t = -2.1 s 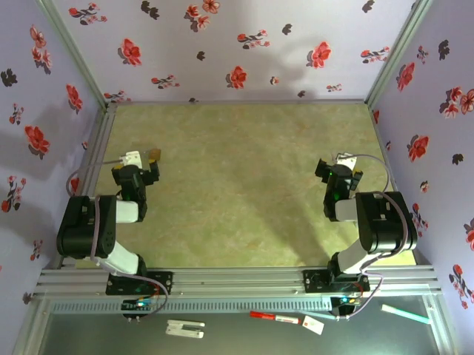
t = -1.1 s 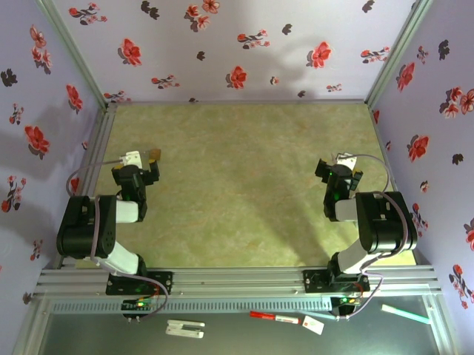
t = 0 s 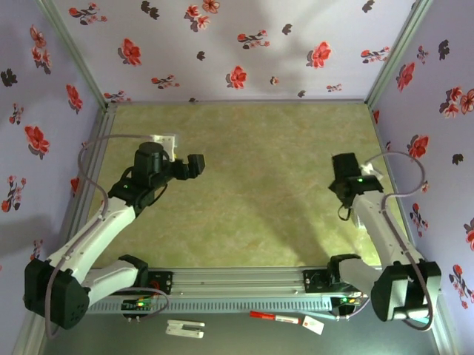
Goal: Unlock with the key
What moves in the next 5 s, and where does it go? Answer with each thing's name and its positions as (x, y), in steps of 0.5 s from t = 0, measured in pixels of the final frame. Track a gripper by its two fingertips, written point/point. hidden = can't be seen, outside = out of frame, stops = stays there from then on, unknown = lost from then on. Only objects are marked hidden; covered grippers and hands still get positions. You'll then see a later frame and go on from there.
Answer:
robot's left gripper: (176, 155)/(201, 156) (186, 161)/(210, 163) (190, 163)/(213, 165) (192, 164)/(215, 166) (196, 167)/(218, 169) (197, 166)/(219, 169) (200, 166)/(221, 169) stops
robot's right gripper: (344, 187)/(367, 205) (381, 222)/(390, 243) (374, 238)/(378, 253) (373, 238)/(376, 251) (376, 237)/(377, 244) (376, 239)/(376, 239) (377, 236)/(378, 238) (378, 231)/(382, 241) (381, 227)/(389, 241) (379, 231)/(385, 242) (379, 231)/(385, 241)

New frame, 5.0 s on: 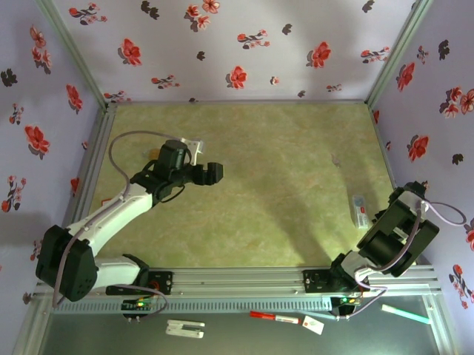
small metal key: hidden hidden hidden hidden hidden hidden (345, 155) (312, 150) (270, 144) (249, 147) (244, 152)
robot's left gripper: (201, 166)/(222, 169) (201, 166)/(222, 169) (201, 167)/(222, 170) (201, 167)/(222, 170) (201, 167)/(221, 170) (203, 166)/(223, 168) (217, 152)/(235, 150) (240, 145)/(250, 139) (250, 153)/(253, 137) (253, 160)/(251, 139) (252, 155)/(248, 137)
robot's right gripper: (379, 231)/(385, 241) (377, 233)/(382, 243) (378, 233)/(380, 240) (378, 235)/(379, 236) (377, 236)/(377, 236) (390, 218)/(390, 218) (368, 160)/(368, 160) (285, 132)/(285, 132) (266, 135)/(266, 135) (252, 142)/(252, 142) (246, 149)/(246, 149)

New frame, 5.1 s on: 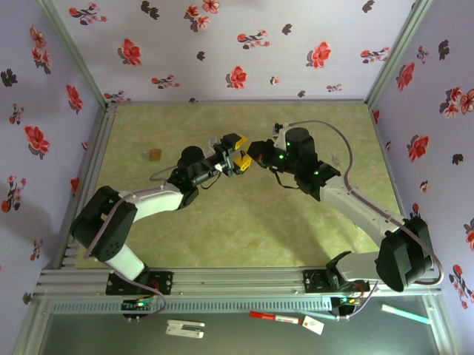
small metal key: (243, 153) (242, 155) (241, 157) (235, 156) (227, 153) (225, 152) (222, 151) (221, 152) (226, 158) (236, 172) (241, 176)
robot's left gripper: (251, 154)/(247, 138) (246, 150)/(243, 139) (243, 149)/(242, 145) (242, 150)/(242, 149) (228, 136)/(228, 136) (223, 136)/(223, 136) (222, 136)/(222, 135) (222, 136)/(222, 136) (204, 145)/(208, 132) (159, 151)/(172, 132) (146, 164)/(158, 146)
robot's right gripper: (246, 149)/(246, 149) (245, 156)/(245, 156) (245, 157)/(245, 157) (245, 158)/(245, 158) (243, 147)/(248, 156) (228, 148)/(230, 154) (222, 153)/(223, 156) (222, 154)/(222, 154) (228, 162)/(228, 162) (238, 175)/(238, 175) (243, 177)/(243, 177)

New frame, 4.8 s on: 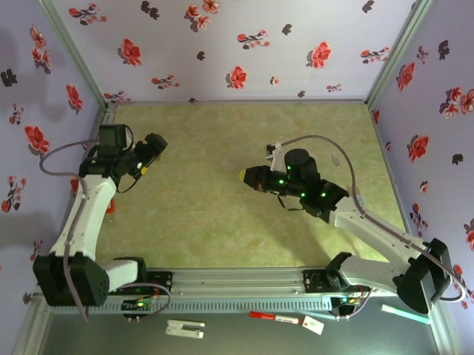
small metal key: (240, 174) (244, 179) (241, 182) (238, 184) (237, 186) (236, 186) (228, 185) (225, 184) (231, 186) (239, 191) (243, 193)
brass padlock: (153, 155) (153, 155) (153, 155) (153, 155) (153, 155) (154, 155) (162, 158) (168, 159) stops
robot's left gripper: (148, 163)/(163, 145) (150, 157)/(161, 140) (150, 165)/(160, 150) (149, 164)/(158, 148) (150, 162)/(157, 150) (151, 162)/(157, 153) (170, 169)/(172, 165) (165, 163)/(171, 148) (161, 167)/(174, 147) (164, 166)/(175, 147) (165, 167)/(175, 149)
robot's right gripper: (241, 175)/(241, 175) (244, 181)/(244, 181) (242, 184)/(242, 184) (240, 189)/(240, 189) (239, 188)/(239, 188) (239, 189)/(239, 189) (229, 192)/(229, 192) (222, 188)/(222, 188) (232, 189)/(232, 189) (240, 194)/(240, 194) (245, 196)/(245, 196)

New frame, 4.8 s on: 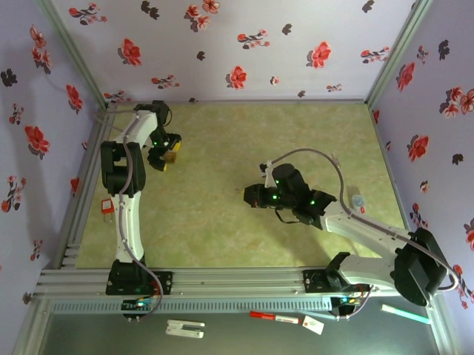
small metal key: (242, 192) (244, 195) (245, 196) (240, 191) (225, 175) (218, 167) (221, 169) (229, 181) (234, 188) (236, 187) (239, 187)
brass padlock: (167, 158) (168, 158) (170, 158) (175, 156) (188, 150) (196, 156) (195, 165) (189, 184) (184, 205) stops
robot's left gripper: (165, 169)/(175, 151) (167, 167)/(175, 150) (167, 166)/(172, 157) (177, 165)/(180, 155) (195, 150)/(196, 139) (206, 157)/(206, 146) (204, 166)/(205, 155) (187, 196)/(197, 189) (180, 211)/(192, 208) (178, 213)/(195, 211) (176, 209)/(193, 201)
robot's right gripper: (243, 194)/(243, 194) (247, 199)/(247, 199) (247, 199)/(247, 199) (241, 196)/(241, 196) (225, 175)/(225, 175) (221, 169)/(221, 169) (221, 169)/(221, 169) (232, 184)/(232, 184) (236, 191)/(236, 191) (238, 190)/(238, 190) (241, 189)/(241, 189)

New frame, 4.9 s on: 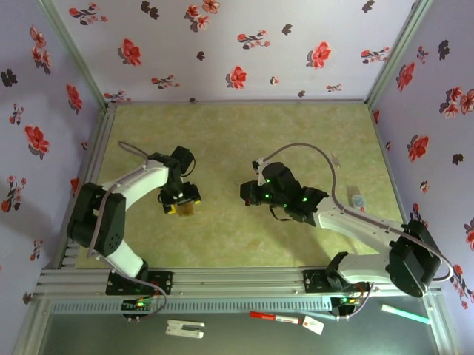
small metal key: (238, 186) (241, 188) (242, 189) (242, 189) (243, 189) (242, 189) (242, 190) (242, 190) (238, 197) (230, 207) (225, 213)
brass padlock: (185, 208) (186, 208) (186, 208) (189, 206) (194, 204) (198, 202) (199, 202) (201, 202) (201, 202) (208, 208) (213, 215)
robot's left gripper: (176, 210)/(195, 203) (175, 214)/(190, 206) (181, 214)/(193, 207) (183, 212)/(193, 207) (192, 204)/(197, 203) (196, 202)/(199, 201) (196, 203)/(202, 203) (198, 202)/(205, 201) (200, 201)/(204, 201) (209, 208)/(212, 207) (214, 217)/(218, 214)
robot's right gripper: (241, 189)/(241, 189) (244, 192)/(244, 192) (244, 191)/(244, 191) (245, 193)/(245, 193) (245, 192)/(245, 192) (244, 191)/(244, 191) (243, 191)/(243, 191) (244, 193)/(244, 193) (242, 195)/(242, 195) (235, 209)/(235, 209) (229, 214)/(229, 214)

